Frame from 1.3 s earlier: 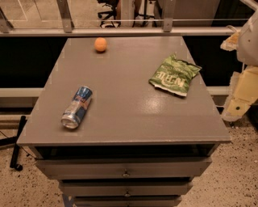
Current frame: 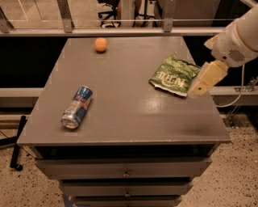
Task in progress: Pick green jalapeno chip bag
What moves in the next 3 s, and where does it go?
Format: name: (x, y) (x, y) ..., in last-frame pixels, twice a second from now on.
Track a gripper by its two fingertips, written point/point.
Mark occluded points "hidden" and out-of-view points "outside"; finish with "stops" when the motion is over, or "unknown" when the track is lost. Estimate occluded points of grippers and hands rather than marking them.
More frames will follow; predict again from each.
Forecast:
green jalapeno chip bag: (175, 76) (175, 76) (175, 76) (174, 76) (175, 74) (177, 63) (175, 53)
robot gripper: (191, 96)/(205, 44) (177, 92)/(193, 51) (162, 88)/(181, 57) (162, 85)/(175, 65) (166, 78)/(171, 72) (171, 63)/(174, 58) (170, 54)/(173, 48)

